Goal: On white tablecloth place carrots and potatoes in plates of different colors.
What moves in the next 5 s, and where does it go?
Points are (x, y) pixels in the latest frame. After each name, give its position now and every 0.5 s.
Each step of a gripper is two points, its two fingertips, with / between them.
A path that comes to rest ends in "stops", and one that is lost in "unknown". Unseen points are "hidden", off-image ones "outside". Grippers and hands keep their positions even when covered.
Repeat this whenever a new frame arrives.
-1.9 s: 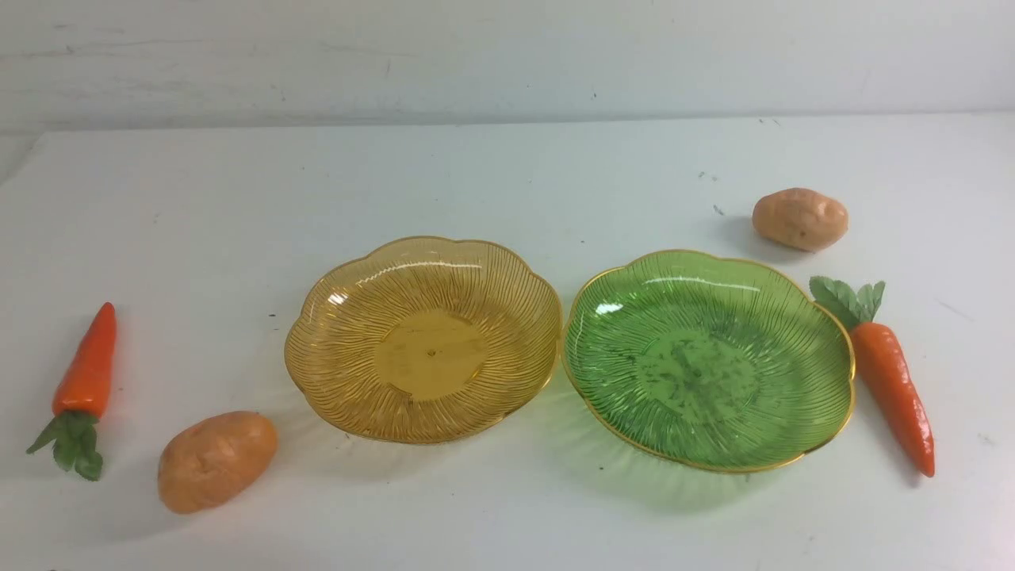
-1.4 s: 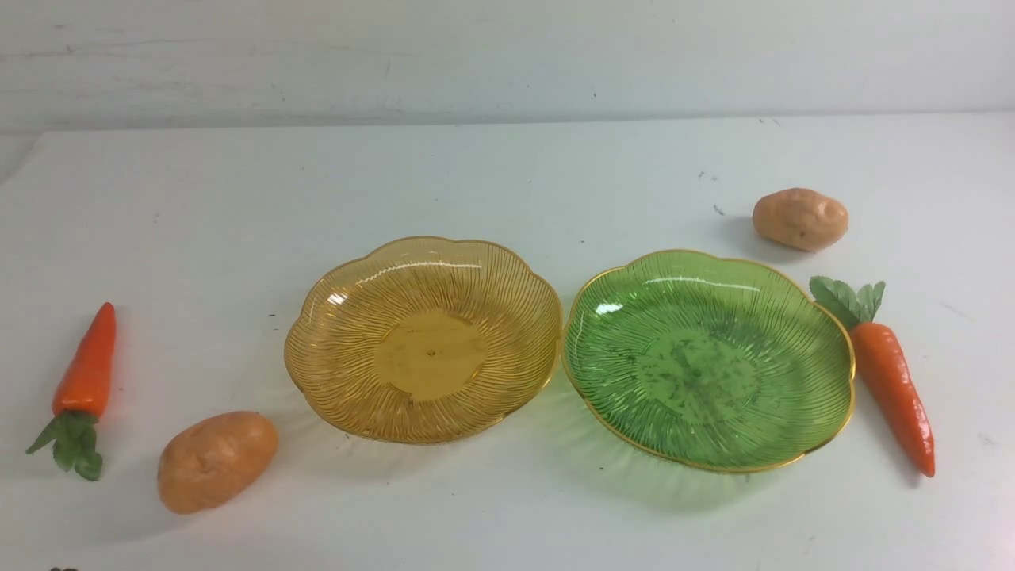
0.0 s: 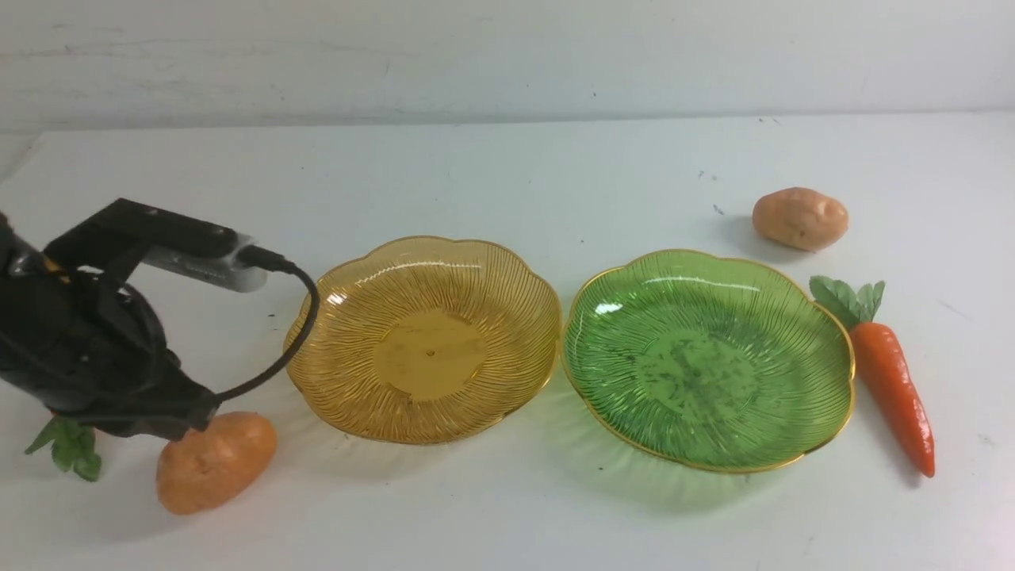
large brown potato: (217, 462) (217, 462) (216, 463) (217, 417) (285, 343) (402, 343) (392, 339) (389, 342) (390, 348) stops
short orange carrot: (81, 390) (81, 390) (81, 390) (81, 390) (81, 390) (81, 390) (81, 390) (81, 390) (84, 390) (190, 266) (493, 255)
robot's left gripper: (171, 405)/(171, 405) (206, 386)/(207, 387) (194, 375)/(250, 408) (211, 425)/(258, 447) (309, 252)/(354, 262) (359, 299)/(431, 308) (229, 226)/(237, 227) (46, 260)/(48, 260) (48, 369)/(117, 362) (108, 268)/(140, 263) (490, 223)/(519, 231)
robot's right gripper: outside outside (971, 553)/(971, 553) (966, 546)/(966, 546) (966, 546)/(966, 546) (965, 554)/(965, 554) (965, 554)/(965, 554) (964, 562)/(964, 562) stops

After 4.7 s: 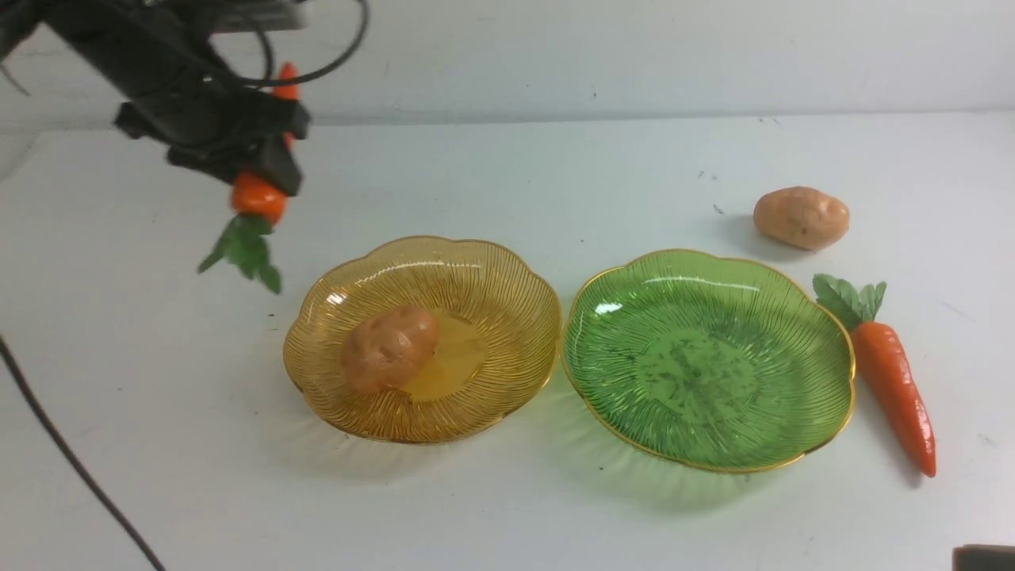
short orange carrot: (260, 184) (582, 288) (640, 330) (674, 351) stops
long orange carrot: (883, 371) (883, 371) (883, 371) (883, 371) (883, 371) (880, 354) (856, 294) (789, 337) (753, 360) stops
small brown potato: (799, 219) (799, 219) (799, 219) (799, 219) (799, 219) (799, 219) (799, 219) (799, 219) (799, 219) (790, 212) (767, 201)
robot's left gripper: (282, 163)/(312, 163) (618, 254)/(647, 267) (651, 300)/(727, 335) (593, 74)/(595, 75) (332, 216)/(332, 216) (133, 360)/(133, 360) (130, 325)/(130, 325) (129, 304)/(129, 304) (121, 297)/(121, 297) (111, 310)/(111, 310) (90, 336)/(90, 336)
robot's right gripper: (964, 563)/(964, 563) (969, 565)/(969, 565) outside outside (944, 394)/(968, 396) (895, 415)/(931, 418) (842, 338)/(872, 343) (767, 369)/(841, 370) (820, 163)/(890, 165) (777, 232)/(832, 223) (765, 248)/(814, 242)

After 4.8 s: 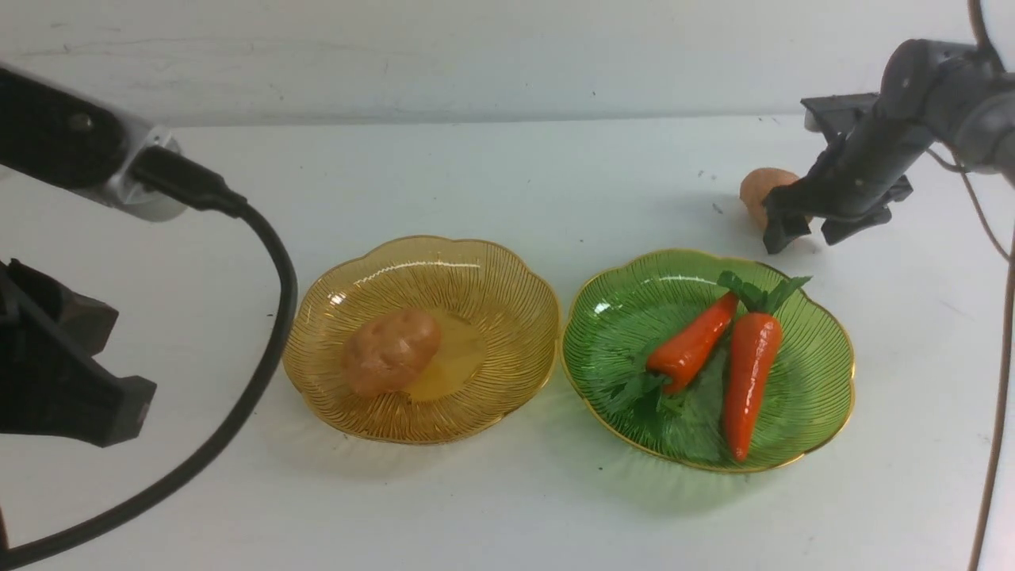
small brown potato: (776, 201) (754, 200) (732, 199) (727, 172) (733, 127) (653, 162) (515, 249) (452, 281) (444, 289) (455, 292) (458, 295)
robot's left gripper: (101, 323)/(101, 323) (83, 337)/(83, 337) (58, 316)/(58, 316) (58, 316)/(58, 316) (58, 316)/(58, 316) (54, 314)/(54, 314) (54, 314)/(54, 314) (58, 318)/(58, 318) outside outside outside
robot's right gripper: (767, 248)/(820, 241) (761, 205)/(813, 206) (745, 162)/(797, 162) (697, 174)/(742, 187) (689, 185)/(731, 197) (613, 29)/(661, 41) (455, 239)/(504, 232) (451, 238)/(513, 232) (757, 159)/(759, 158) outside outside

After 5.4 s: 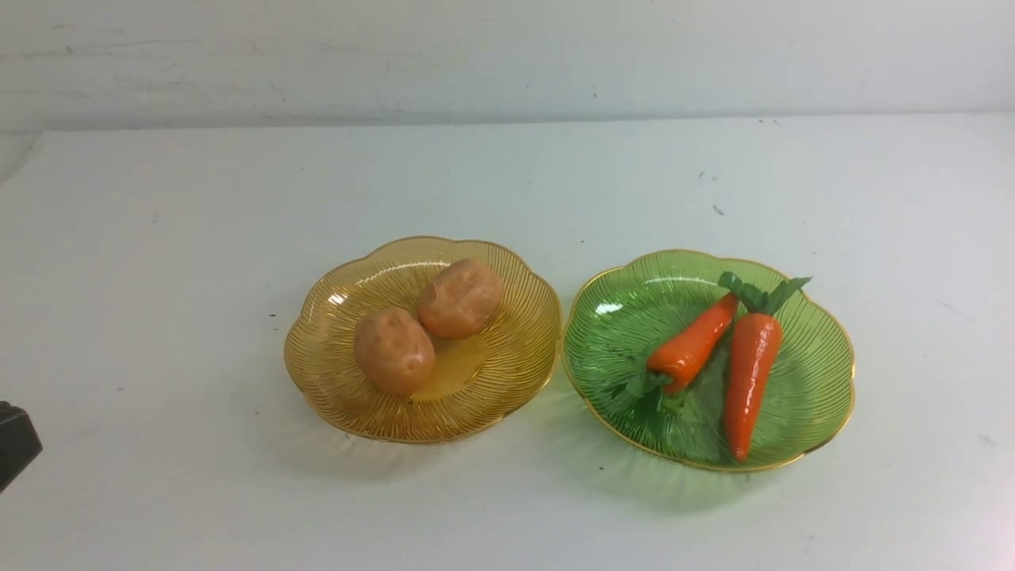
robot's left gripper: (45, 447)/(45, 447) (92, 473)/(92, 473) (91, 545)/(91, 545) outside stops

